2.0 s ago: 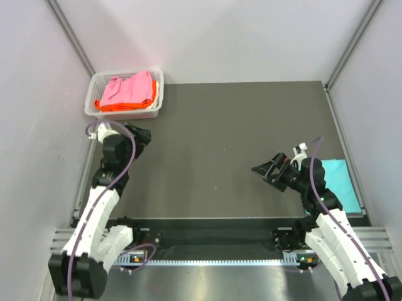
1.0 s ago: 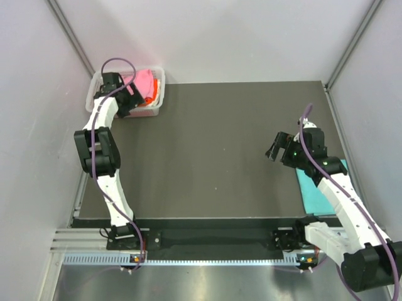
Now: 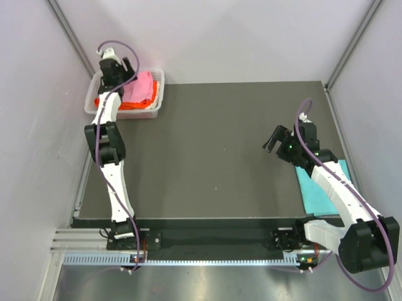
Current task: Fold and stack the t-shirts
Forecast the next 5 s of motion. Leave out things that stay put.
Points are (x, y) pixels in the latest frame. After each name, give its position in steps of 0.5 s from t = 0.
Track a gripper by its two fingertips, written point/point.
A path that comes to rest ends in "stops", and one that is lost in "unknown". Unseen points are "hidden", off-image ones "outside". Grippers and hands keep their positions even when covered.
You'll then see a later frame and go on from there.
pink t-shirt: (128, 90) (128, 90) (128, 90) (129, 90) (130, 87) (152, 60) (192, 92) (208, 154) (209, 157) stops
robot's left gripper: (120, 77)/(133, 72) (129, 79)/(134, 77) (130, 79)/(140, 74) (141, 87)/(146, 85) (145, 75)/(145, 75) (140, 24)/(140, 24) (181, 48)/(182, 48) (166, 152)/(183, 152) (151, 163)/(170, 160) (175, 178)/(182, 176) (182, 186)/(191, 182)
robot's right gripper: (265, 146)/(284, 156) (267, 149)/(286, 159) (267, 150)/(286, 160) (266, 152)/(286, 160) (265, 151)/(284, 159) (262, 147)/(282, 155) (252, 150)/(271, 154) (231, 179)/(247, 177) (232, 175)/(248, 176) (238, 159)/(251, 161) (236, 163)/(247, 163)

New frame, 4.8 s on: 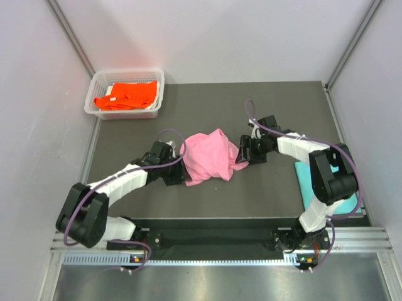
pink t-shirt: (209, 157) (210, 157) (205, 145) (209, 148) (216, 160) (219, 165) (219, 165) (223, 164) (225, 163) (220, 167) (211, 158)
robot's left gripper: (182, 182)/(191, 180) (191, 181)/(193, 180) (176, 141)/(176, 141) (141, 134)/(141, 134) (150, 143)/(166, 143) (159, 190)/(173, 183) (168, 183)/(175, 179) (174, 171)/(174, 171) (169, 146)/(169, 146) (144, 143)/(144, 143) (165, 118)/(165, 118)
robot's right gripper: (236, 162)/(248, 163) (240, 161)/(242, 161) (264, 132)/(264, 132) (291, 130)/(291, 130) (273, 144)/(274, 144) (265, 150)/(283, 151) (257, 170)/(272, 171) (252, 171)/(255, 171) (258, 156)/(258, 156) (291, 139)/(291, 139) (252, 108)/(252, 108)

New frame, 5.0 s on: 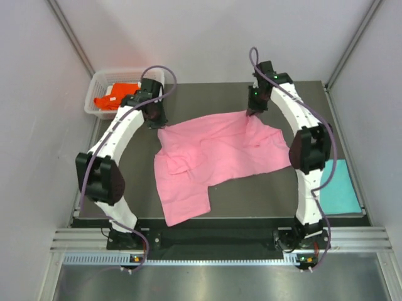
pink t-shirt: (210, 157) (210, 159) (210, 159) (210, 159) (212, 157) (212, 155) (212, 154) (212, 154) (212, 153) (213, 149) (213, 149)
robot's left gripper: (162, 127)/(163, 127) (150, 164)/(156, 161) (152, 201)/(158, 197) (160, 203)/(164, 199) (164, 192)/(168, 190) (154, 174)/(159, 171) (143, 192)/(147, 188) (146, 194)/(152, 189) (152, 195)/(153, 194) (137, 176)/(137, 176) (135, 179)/(135, 179)
robot's right gripper: (248, 115)/(250, 115) (264, 143)/(278, 145) (266, 166)/(277, 168) (265, 163)/(275, 166) (265, 163)/(276, 166) (266, 164)/(277, 167) (264, 162)/(275, 165) (263, 162)/(275, 165) (263, 162)/(274, 166) (274, 165)/(281, 169) (281, 171)/(288, 178)

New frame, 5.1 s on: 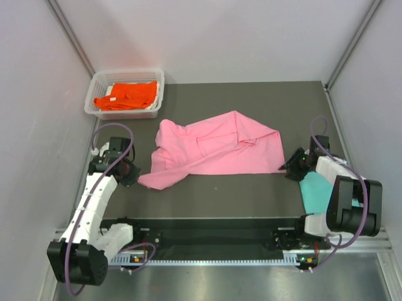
pink t-shirt: (213, 149) (213, 149) (202, 113) (203, 98) (201, 139) (197, 127) (198, 117) (206, 150) (227, 162) (225, 159) (227, 158)
robot's left gripper: (136, 179)/(136, 179) (136, 171)/(136, 171) (121, 89)/(121, 89) (75, 27)/(75, 27) (14, 45)/(14, 45) (46, 2)/(46, 2) (26, 37)/(26, 37) (50, 36)/(50, 36) (152, 76)/(152, 76) (158, 99)/(158, 99) (160, 100)/(160, 100)
robot's right gripper: (281, 169)/(286, 176) (282, 167)/(282, 167) (296, 77)/(297, 77) (337, 56)/(337, 56) (383, 36)/(383, 36) (370, 39)/(371, 39) (391, 70)/(391, 70) (390, 65)/(390, 65) (290, 75)/(290, 75) (267, 93)/(267, 93) (273, 92)/(273, 92)

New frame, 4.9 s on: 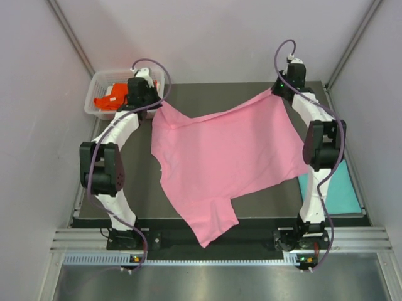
pink t-shirt: (227, 157) (226, 160) (228, 163) (230, 166) stops
robot's left gripper: (160, 100)/(160, 100) (159, 109)/(159, 109) (163, 134)/(163, 134) (164, 142)/(164, 142) (164, 149)/(164, 149) (164, 151)/(164, 151) (165, 152)/(165, 152) (165, 155)/(165, 155) (166, 152)/(166, 152) (168, 142)/(168, 142) (166, 138)/(166, 138)
robot's right gripper: (272, 90)/(272, 90) (279, 106)/(279, 106) (281, 117)/(281, 117) (287, 118)/(287, 118) (288, 117)/(288, 117) (287, 121)/(287, 121) (287, 123)/(287, 123) (288, 124)/(295, 127) (213, 142)/(216, 143) (194, 158)/(197, 159) (190, 166)/(191, 166)

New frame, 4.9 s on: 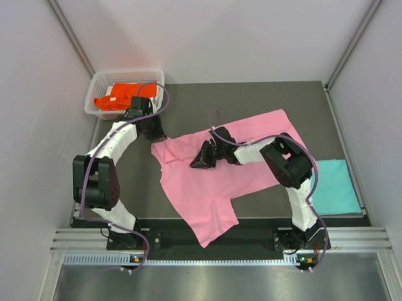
robot's left gripper: (166, 138)/(166, 138) (166, 138)/(166, 138) (167, 140)/(167, 140) (165, 148)/(165, 148) (171, 166)/(171, 166) (174, 176)/(174, 176) (161, 178)/(168, 174) (153, 164)/(162, 157) (150, 155)/(160, 149) (158, 150)/(163, 146) (158, 149)/(158, 149)
robot's right gripper: (190, 166)/(191, 166) (187, 162)/(189, 164) (188, 162)/(189, 163) (196, 167)/(196, 167) (208, 171)/(208, 171) (212, 170)/(213, 170) (223, 167)/(228, 168) (247, 125)/(254, 128) (270, 108)/(281, 115) (276, 109)/(286, 114) (277, 113)/(280, 114)

